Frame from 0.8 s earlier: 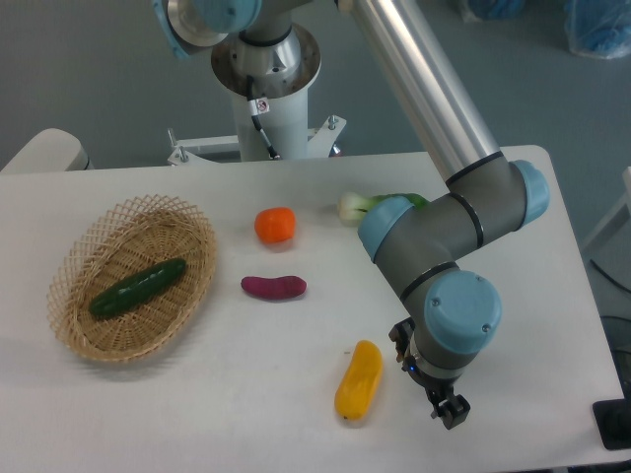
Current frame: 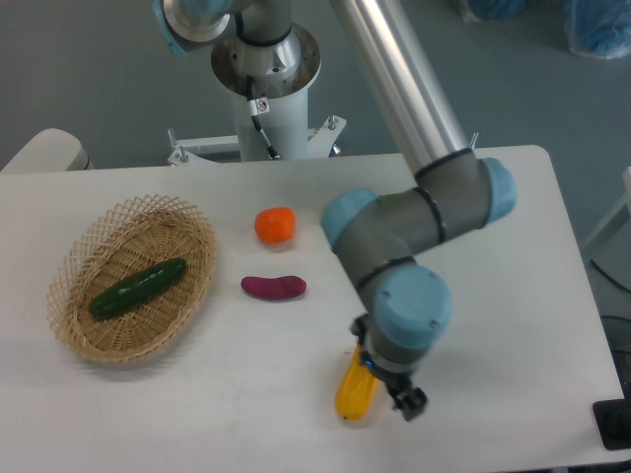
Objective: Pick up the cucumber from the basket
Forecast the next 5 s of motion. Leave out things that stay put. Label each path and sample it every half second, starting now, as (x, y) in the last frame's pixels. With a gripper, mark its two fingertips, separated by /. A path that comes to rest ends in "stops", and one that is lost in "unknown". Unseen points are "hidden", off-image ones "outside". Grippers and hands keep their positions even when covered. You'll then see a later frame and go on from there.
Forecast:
dark green cucumber: (137, 288) (137, 288) (137, 288) (136, 286) (135, 285) (138, 284) (173, 297) (246, 318) (340, 342) (426, 366) (440, 372)
gripper: (401, 406)/(369, 356) (286, 347)/(257, 300) (178, 312)/(153, 268) (128, 303)/(104, 262) (130, 314)/(104, 278) (118, 302)/(114, 298) (158, 318)/(153, 313) (229, 336)/(224, 331) (329, 368)/(324, 363) (420, 386)/(415, 380) (435, 396)/(431, 390)

